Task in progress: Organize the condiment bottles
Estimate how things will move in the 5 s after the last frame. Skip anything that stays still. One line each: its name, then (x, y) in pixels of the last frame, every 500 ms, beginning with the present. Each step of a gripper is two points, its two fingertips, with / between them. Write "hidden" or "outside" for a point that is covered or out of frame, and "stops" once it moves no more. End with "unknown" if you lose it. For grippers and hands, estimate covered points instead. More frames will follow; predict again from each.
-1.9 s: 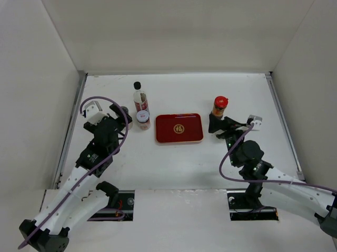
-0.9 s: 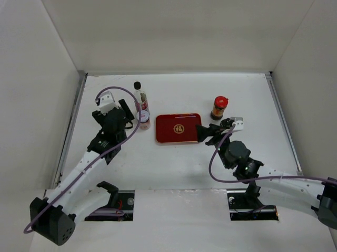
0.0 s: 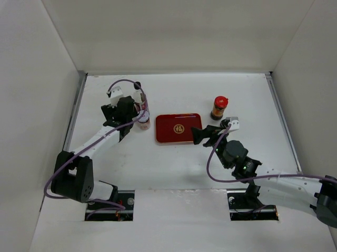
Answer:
robot's left gripper: (113, 116)/(128, 110) (114, 116)/(125, 112) (155, 101)/(167, 100) (160, 107)/(171, 107) (160, 105)/(171, 105) (158, 109)/(169, 109) (154, 109)/(165, 108) (155, 109)/(166, 108) (151, 104)/(168, 103) (133, 117)/(147, 114) (135, 119)/(149, 117)
robot's right gripper: (192, 127)/(207, 125) (192, 127)/(207, 125) (198, 123)/(213, 123) stops

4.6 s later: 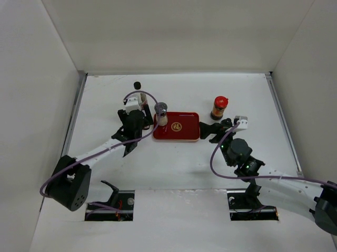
white-lidded spice jar: (143, 120) hidden hidden hidden hidden hidden hidden hidden (178, 115) stops
robot's left gripper: (133, 117)/(147, 114) (136, 118)/(149, 116) (137, 116)/(147, 115) (148, 120)/(159, 120) (175, 114)/(186, 116) (175, 110)/(185, 111) (174, 110)/(185, 111) (176, 104)/(192, 105) (161, 108)/(168, 109) (139, 125)/(147, 123) (140, 124)/(148, 123)
robot's right gripper: (201, 122)/(216, 123) (200, 122)/(215, 123) (199, 123)/(215, 123) (200, 122)/(216, 123) (222, 119)/(226, 120) (219, 120)/(225, 122) (216, 120)/(228, 124) (222, 123)/(228, 125) (221, 121)/(238, 127) (223, 120)/(239, 126) (219, 116)/(236, 121)

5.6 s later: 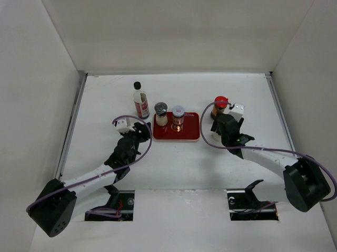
small white bottle with black cap: (220, 130) (208, 120) (193, 116) stops
tall clear bottle with red label: (141, 102) (141, 102) (141, 102) (141, 102) (141, 102) (141, 102) (141, 102) hidden (156, 130) (167, 118) (167, 120)
robot's left gripper: (140, 125)/(148, 123) (139, 125)/(147, 123) (138, 125)/(146, 123) (138, 125)/(144, 123) (136, 98)/(146, 95) (132, 89)/(143, 87) (134, 86)/(141, 86) (137, 93)/(142, 93) (155, 100)/(161, 101) (167, 101)/(171, 102) (163, 103)/(173, 104)
robot's right gripper: (217, 122)/(230, 126) (205, 113)/(218, 115) (189, 110)/(201, 110) (186, 105)/(203, 107) (194, 122)/(199, 122) (189, 133)/(198, 132) (189, 132)/(198, 131) (190, 132)/(200, 131) (195, 129)/(206, 129) (196, 129)/(207, 128) (196, 129)/(210, 128)

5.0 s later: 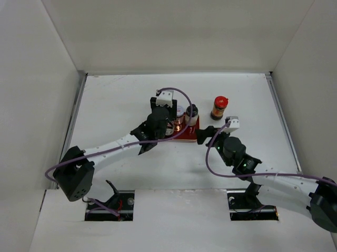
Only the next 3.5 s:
red-lidded sauce jar: (219, 108) (219, 108) (219, 108) (219, 108) (220, 117) (194, 123) (185, 124) (185, 124)
robot's left gripper: (164, 103)/(173, 104) (144, 104)/(162, 103) (126, 126)/(137, 121) (127, 128)/(140, 122) (128, 129)/(140, 123) (126, 129)/(140, 122) (125, 131)/(139, 124) (127, 130)/(142, 122)
robot's right gripper: (196, 129)/(210, 128) (205, 117)/(208, 117) (215, 102)/(232, 107) (215, 101)/(231, 106) (218, 111)/(232, 114) (187, 120)/(201, 119) (180, 121)/(195, 119) (200, 112)/(218, 114)

